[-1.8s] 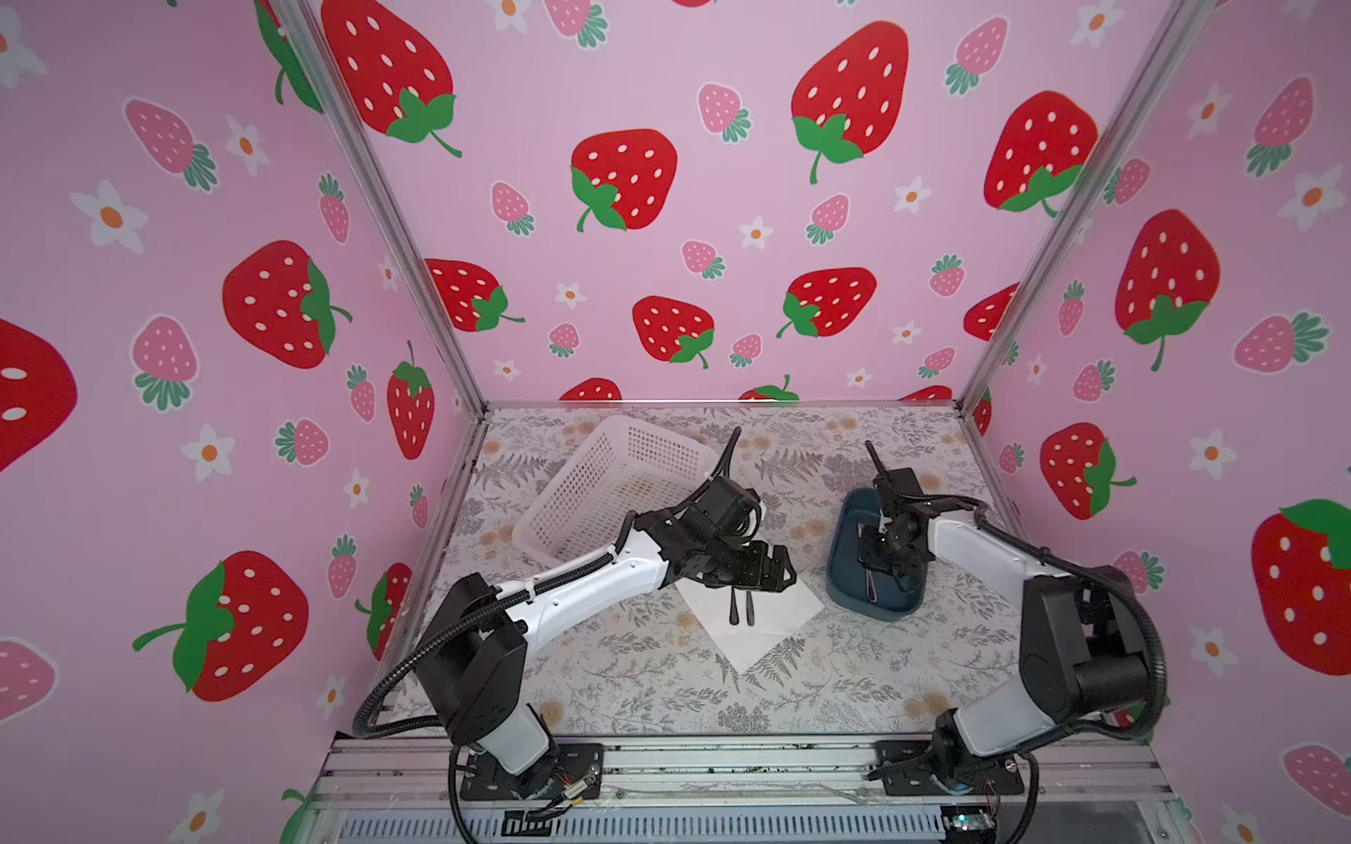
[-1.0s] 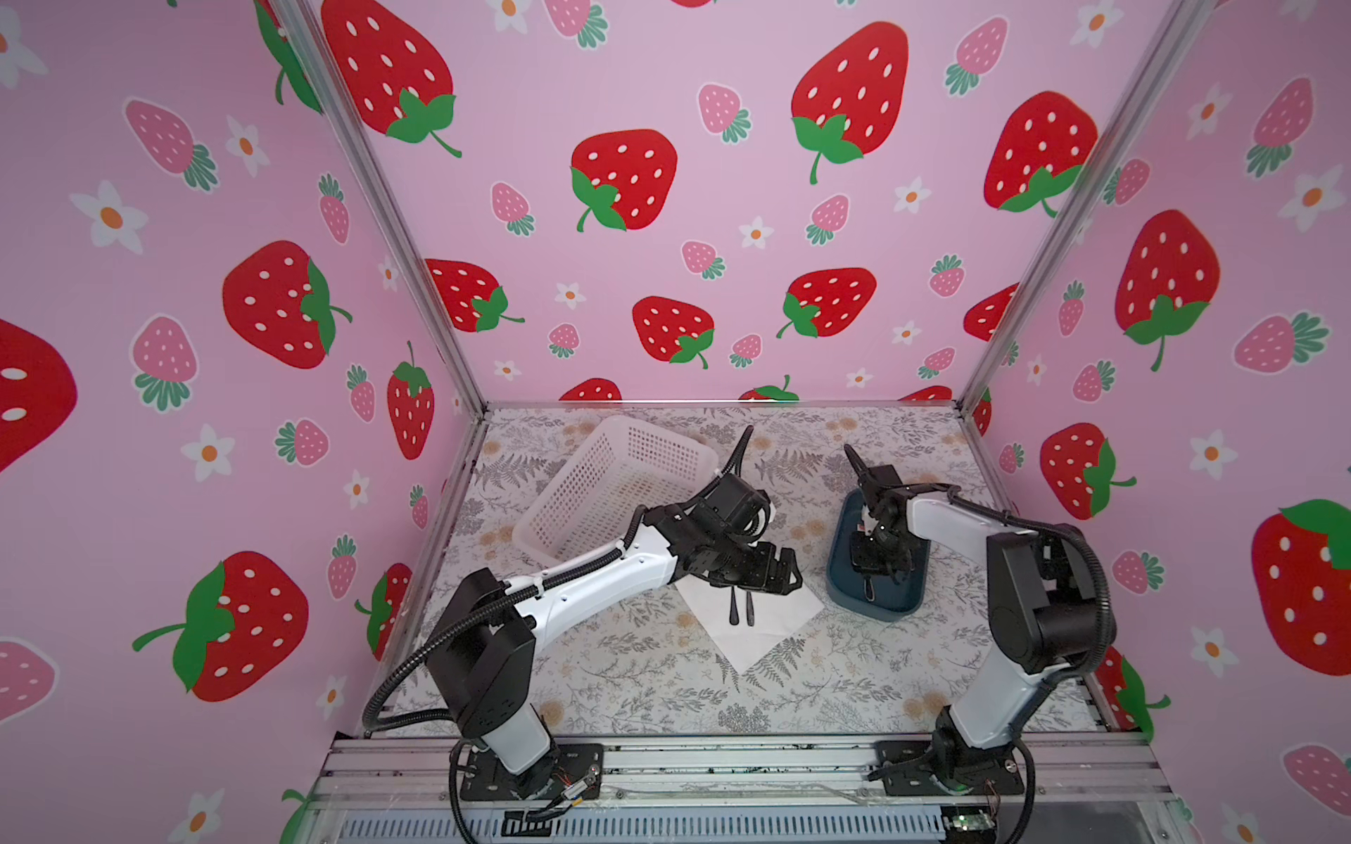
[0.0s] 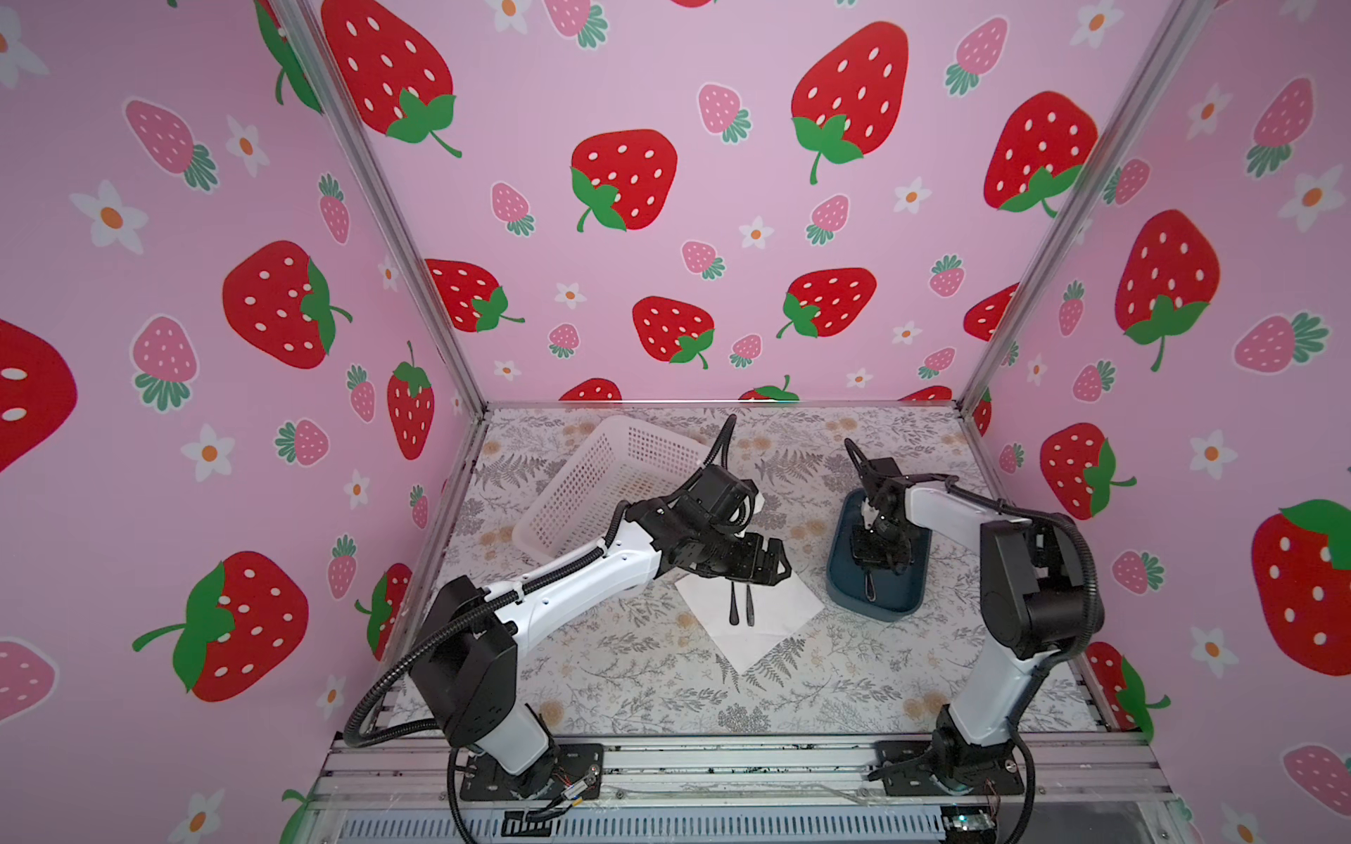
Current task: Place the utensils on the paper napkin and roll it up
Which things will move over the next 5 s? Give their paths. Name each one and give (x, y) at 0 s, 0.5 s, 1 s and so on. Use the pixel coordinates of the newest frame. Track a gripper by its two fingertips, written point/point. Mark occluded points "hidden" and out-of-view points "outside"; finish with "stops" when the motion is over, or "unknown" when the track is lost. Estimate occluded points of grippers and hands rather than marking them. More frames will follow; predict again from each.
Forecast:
table knife: (868, 563) (871, 563) (876, 560) (869, 553) (833, 556) (798, 559) (774, 565) (767, 573) stops
robot's left gripper: (744, 567)/(789, 573) (743, 567)/(788, 573) (742, 568)/(787, 574) (743, 569)/(788, 574) (744, 569)/(789, 574) (730, 568)/(776, 571) (704, 567)/(750, 565) stops
robot's right gripper: (866, 572)/(871, 572) (871, 568)/(875, 569) (877, 565)/(880, 566) (875, 552)/(878, 553) (860, 538)/(864, 539) (797, 551)/(801, 552) (765, 576)/(769, 576) stops

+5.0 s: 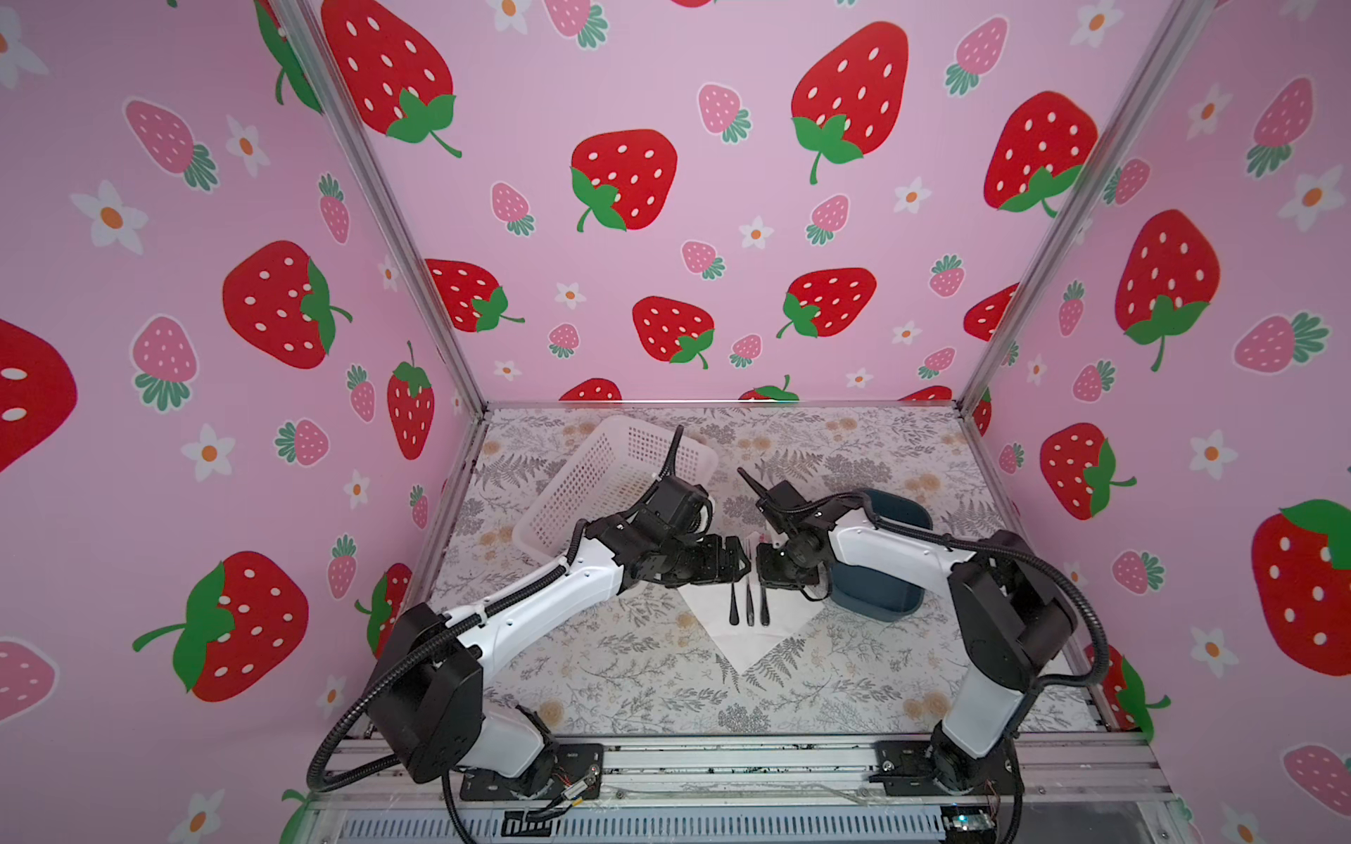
robot's left gripper: (706, 571)/(749, 567) (691, 576)/(734, 570) (655, 574)/(697, 565) (661, 596)/(703, 588) (657, 614)/(700, 605) (660, 617)/(702, 607) (670, 623)/(708, 614) (701, 637)/(719, 634) (721, 630)/(738, 628) (726, 623)/(743, 621) (726, 620)/(743, 618)
robot's right gripper: (761, 582)/(771, 584) (806, 581)/(816, 583) (823, 579)/(841, 585) (755, 643)/(774, 648) (735, 669)/(753, 681) (731, 645)/(744, 661) (728, 621)/(741, 638) (735, 605)/(748, 622) (747, 609)/(760, 625) (758, 609)/(777, 619) (762, 611)/(784, 606)

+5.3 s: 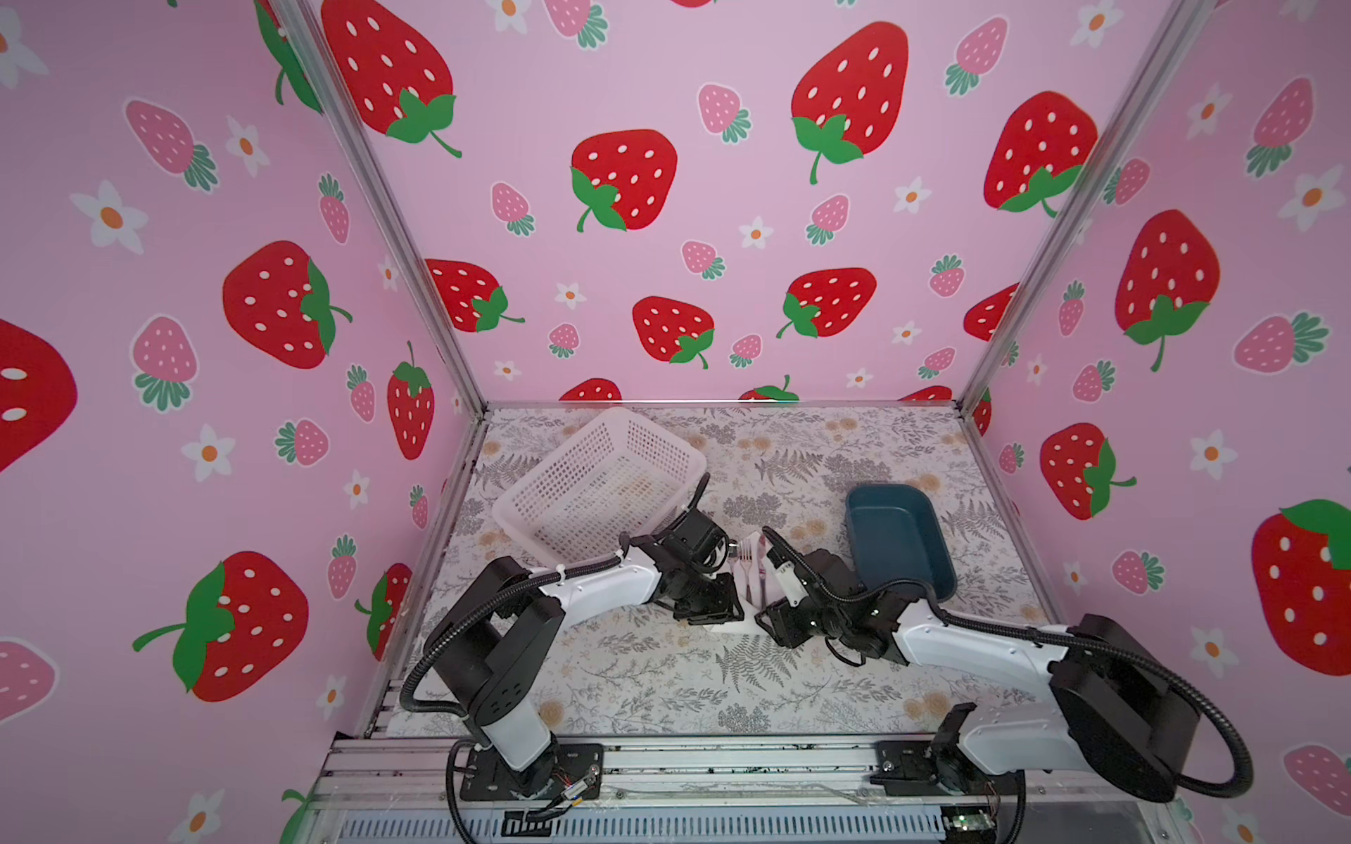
robot's right gripper: (756, 618)/(776, 609) (750, 620)/(764, 611) (751, 617)/(756, 614) (762, 610)/(762, 609) (764, 610)/(766, 609) (762, 608)/(764, 607) (760, 605)/(764, 604) (761, 597)/(768, 595) (766, 627)/(768, 627) (782, 626)/(785, 626) (773, 610)/(778, 609)

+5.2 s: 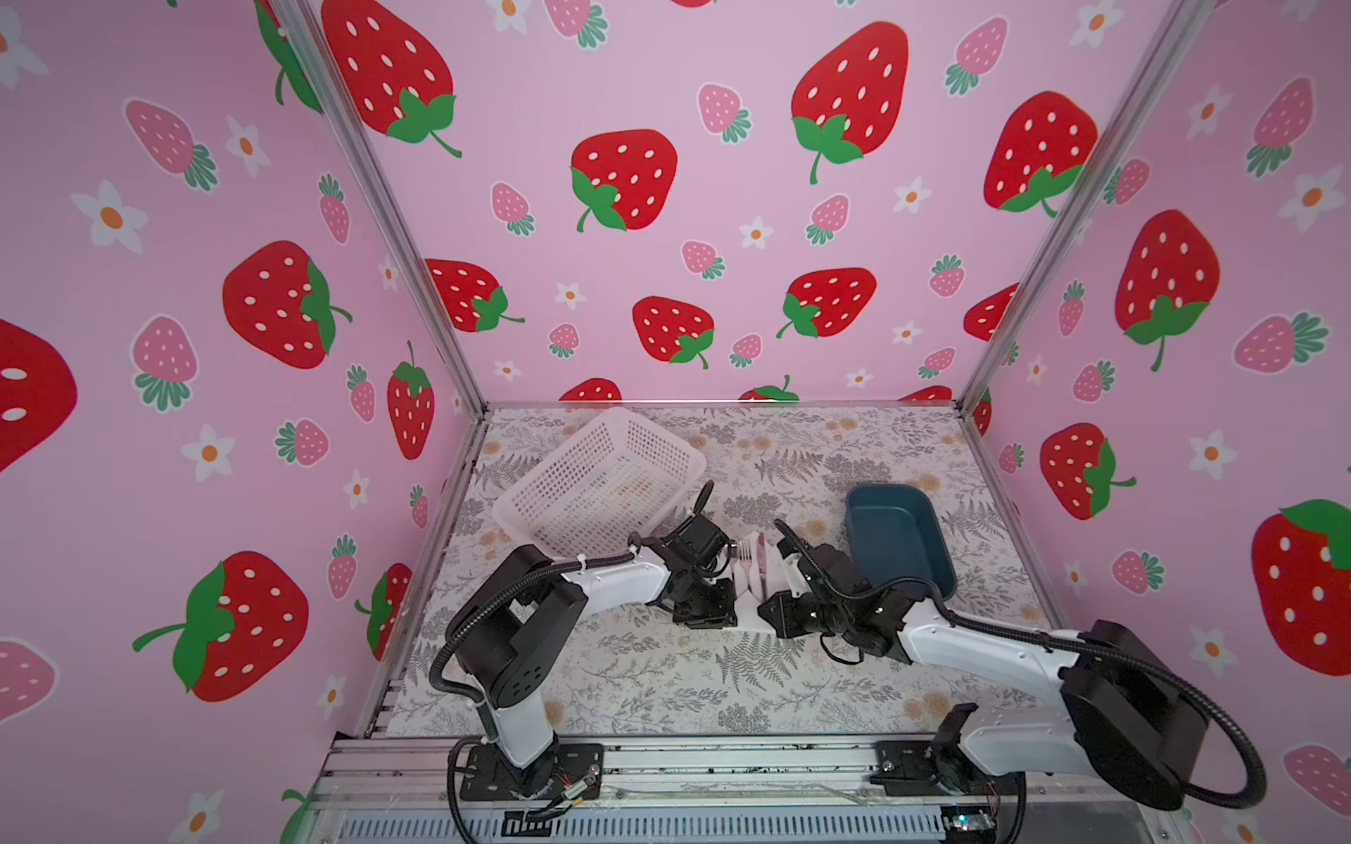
robot's left gripper: (725, 625)/(737, 623) (725, 620)/(739, 618) (732, 614)/(740, 613) (713, 623)/(723, 622) (701, 621)/(714, 620) (746, 616)/(754, 615) (748, 624)/(756, 623) (762, 619)/(771, 619) stops
robot's right gripper: (758, 613)/(762, 613) (761, 629)/(765, 628) (761, 628)/(765, 628) (761, 627)/(765, 627) (762, 627)/(766, 627) (764, 625)/(768, 625) (785, 615)/(789, 615) (795, 614)/(801, 615) (807, 614)/(816, 617) (813, 602)/(830, 612) (809, 589)/(823, 598)

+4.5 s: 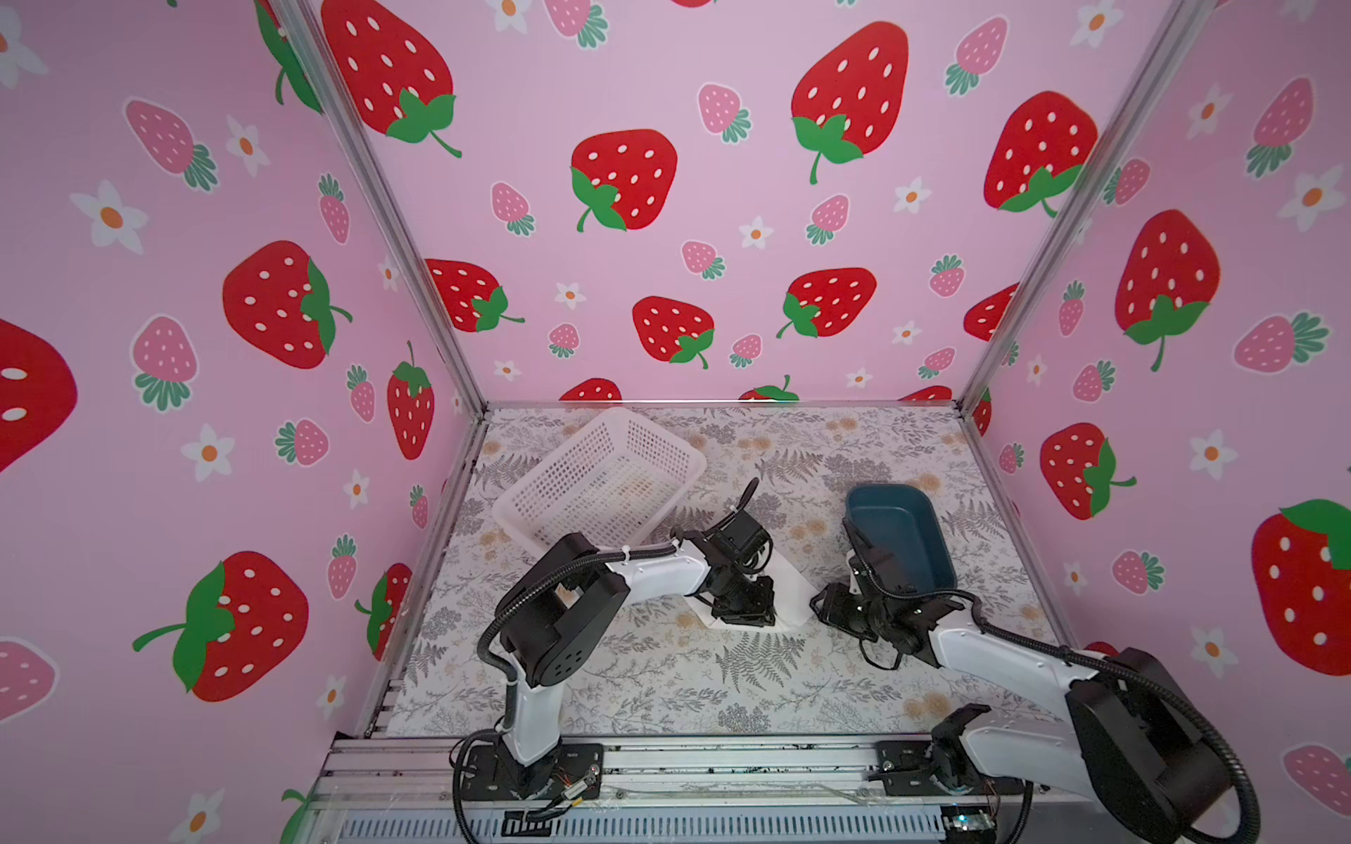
robot's left gripper: (767, 623)/(775, 623) (768, 622)/(776, 622) (768, 622)/(776, 622) (768, 622)/(776, 622) (765, 623)/(769, 623) (764, 621)/(768, 621) (751, 611)/(756, 611) (742, 619)/(748, 619) (738, 618)/(743, 617) (737, 613)/(742, 613) (714, 586)/(736, 577)
robot's right gripper: (813, 602)/(830, 612) (809, 589)/(823, 598) (798, 594)/(810, 602) (800, 597)/(802, 598) (789, 596)/(789, 597) (776, 589)/(777, 589) (769, 589)/(769, 589) (769, 590)/(769, 590) (759, 589)/(759, 589) (740, 595)/(740, 595) (739, 598)/(740, 598)

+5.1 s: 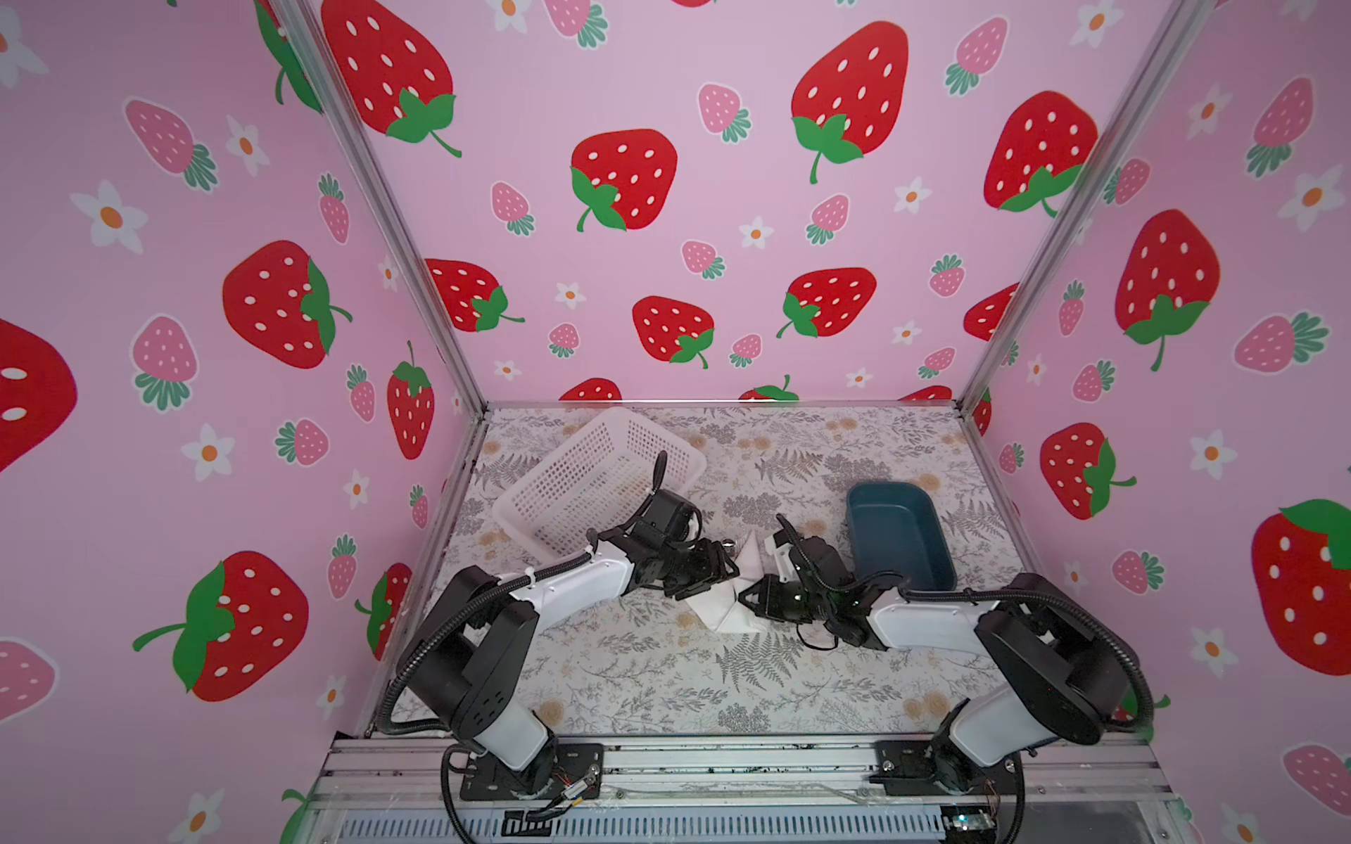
robot's left gripper: (713, 585)/(738, 573) (723, 591)/(750, 577) (730, 593)/(743, 586) (734, 589)/(738, 587) (738, 588)/(741, 586) (743, 583)/(747, 581) (738, 586)/(750, 581) stops
robot's right gripper: (738, 599)/(739, 599) (732, 600)/(740, 603) (728, 599)/(741, 604) (789, 582)/(800, 591) (785, 594)/(789, 597) (759, 581)/(764, 583) (763, 580)/(768, 582) (765, 584)/(769, 586) (770, 604)/(771, 605) (758, 624)/(759, 625) (762, 612)/(763, 613)

